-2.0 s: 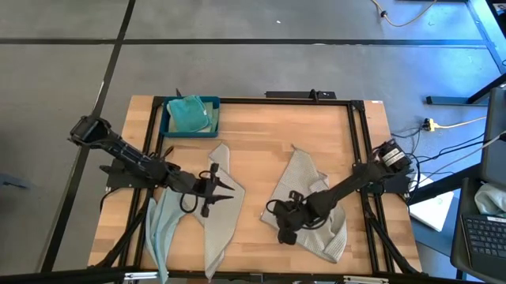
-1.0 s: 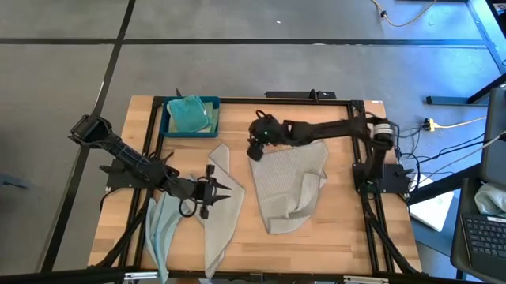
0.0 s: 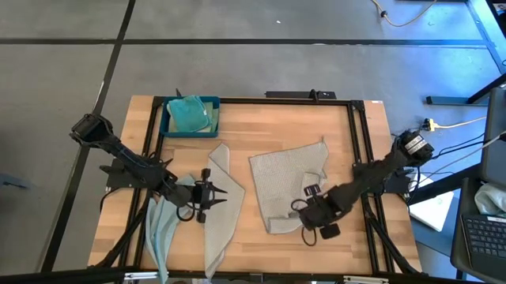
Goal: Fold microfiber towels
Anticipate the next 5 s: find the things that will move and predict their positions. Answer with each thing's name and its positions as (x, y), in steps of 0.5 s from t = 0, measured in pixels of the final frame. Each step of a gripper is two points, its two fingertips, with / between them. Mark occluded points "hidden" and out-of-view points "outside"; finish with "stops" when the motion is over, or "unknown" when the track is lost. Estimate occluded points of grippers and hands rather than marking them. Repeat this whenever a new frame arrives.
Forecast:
grey waffle-weave towel: (288, 185) (288, 185) (285, 194) (287, 200) (289, 204) stops
robot's left gripper: (228, 194)/(227, 200) (226, 196)/(226, 202) (226, 204)/(226, 210) (226, 204)/(226, 210) (226, 204)/(226, 210) (230, 210)/(229, 217) (245, 218)/(242, 224) (248, 222)/(246, 227) (253, 215)/(252, 221) (250, 221)/(250, 228) (253, 226)/(252, 233)
robot's right gripper: (316, 220)/(312, 211) (310, 220)/(308, 216) (282, 235)/(282, 234) (288, 262)/(286, 250) (317, 251)/(318, 242) (317, 277)/(317, 269) (326, 275)/(327, 267) (321, 265)/(322, 257) stops

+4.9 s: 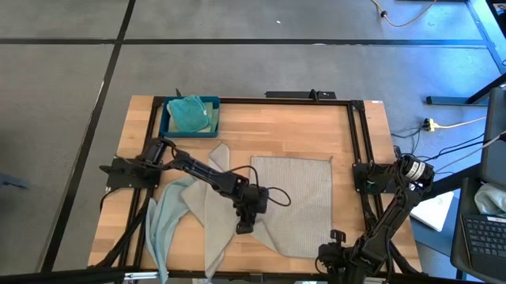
grey waffle-weave towel: (290, 206) (290, 207) (290, 207) (290, 208) (290, 208) (290, 206) (290, 204) (290, 203) (290, 202) (289, 198) (288, 190)
robot's left gripper: (253, 225)/(252, 231) (258, 228)/(257, 234) (261, 226)/(259, 233) (259, 233)/(258, 237) (262, 230)/(262, 230) (260, 223)/(260, 223) (258, 221)/(258, 221) (258, 219)/(258, 219) (257, 220)/(257, 220) (255, 214)/(255, 214) (255, 186)/(255, 186)
robot's right gripper: (324, 266)/(324, 257) (325, 264)/(325, 256) (326, 264)/(326, 256) (331, 265)/(331, 257) (334, 264)/(334, 260) (326, 259)/(326, 252) (323, 260)/(323, 249) (317, 266)/(317, 255) (317, 260)/(317, 252) (321, 244)/(321, 244) (325, 205)/(325, 205)

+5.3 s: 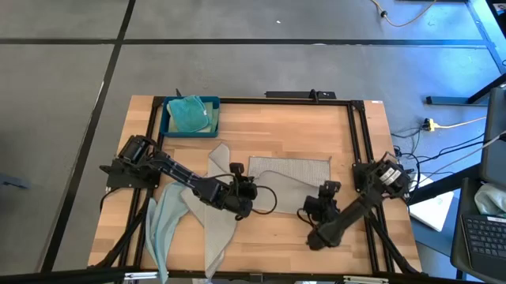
robot's left gripper: (254, 178)/(254, 178) (255, 168)/(255, 168) (255, 165)/(255, 165) (254, 165)/(255, 168) (254, 170)/(254, 175) (253, 188)/(252, 193) (239, 200)/(238, 205) (226, 195)/(225, 200) (223, 200)/(223, 206) stops
robot's right gripper: (322, 186)/(322, 186) (316, 169)/(316, 169) (319, 164)/(319, 163) (315, 167)/(316, 166) (318, 168)/(320, 163) (307, 176)/(311, 170) (275, 209)/(277, 200) (256, 201)/(257, 192) (248, 202)/(249, 193) (248, 199)/(248, 192) (248, 198)/(248, 198)

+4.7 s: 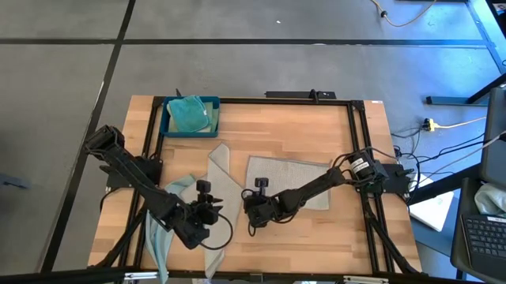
grey waffle-weave towel: (287, 182) (288, 188) (289, 194) (289, 200) (289, 200) (290, 200) (291, 200) (291, 200) (293, 202) stops
robot's left gripper: (223, 200)/(222, 206) (223, 199)/(223, 204) (226, 199)/(225, 204) (241, 227)/(238, 233) (251, 231)/(247, 238) (257, 221)/(252, 231) (264, 230)/(259, 240) (264, 226)/(261, 236) (258, 222)/(255, 232) (256, 220)/(254, 229) (253, 226)/(253, 227)
robot's right gripper: (249, 197)/(249, 196) (251, 209)/(251, 209) (264, 233)/(264, 233) (268, 233)/(268, 232) (265, 225)/(265, 224) (268, 228)/(268, 227) (270, 227)/(270, 227) (270, 226)/(270, 226) (277, 233)/(277, 233) (281, 234)/(281, 234) (283, 238)/(284, 237)

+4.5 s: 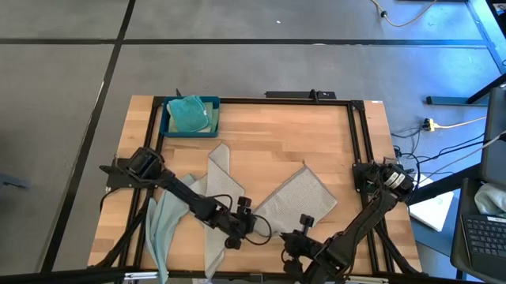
grey waffle-weave towel: (293, 202) (296, 203) (298, 204) (300, 205) (304, 205) (306, 204) stops
robot's left gripper: (256, 220)/(254, 229) (253, 226)/(253, 227) (257, 222)/(257, 222) (274, 207)/(274, 207) (293, 198)/(293, 198) (297, 187)/(297, 187) (296, 186)/(296, 186) (296, 181)/(295, 184) (295, 184)/(293, 189) (286, 201)/(284, 206) (276, 202)/(275, 206)
robot's right gripper: (281, 234)/(281, 234) (283, 238)/(284, 237) (287, 260)/(287, 259) (303, 240)/(303, 240) (317, 231)/(317, 231) (327, 217)/(327, 216) (328, 212)/(328, 212) (329, 213)/(332, 209) (331, 216)/(334, 213) (320, 239)/(321, 234) (309, 235)/(311, 221)

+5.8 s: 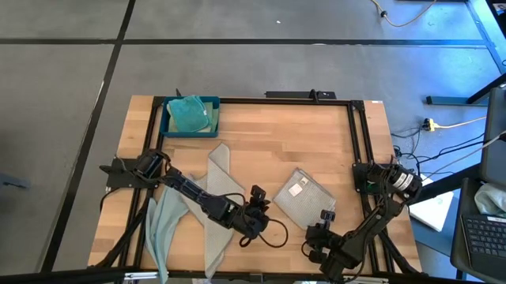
grey waffle-weave towel: (304, 200) (301, 200) (296, 201) (291, 204) (290, 204) (289, 204) (273, 189) (253, 169) (235, 153) (219, 140) (203, 127)
robot's left gripper: (270, 203)/(268, 207) (279, 222)/(276, 227) (284, 222)/(278, 230) (287, 215)/(280, 224) (288, 215)/(283, 224) (285, 221)/(284, 222) (283, 207)/(283, 207) (261, 163)/(261, 163) (227, 133)/(227, 133) (203, 139)/(203, 139) (200, 104)/(200, 104)
robot's right gripper: (309, 226)/(309, 225) (304, 226)/(304, 226) (293, 224)/(293, 223) (289, 226)/(289, 225) (288, 225)/(288, 224) (287, 224)/(287, 223) (287, 226)/(290, 219) (290, 226)/(293, 217) (290, 213)/(293, 206) (292, 201)/(296, 194) (291, 197)/(294, 191)

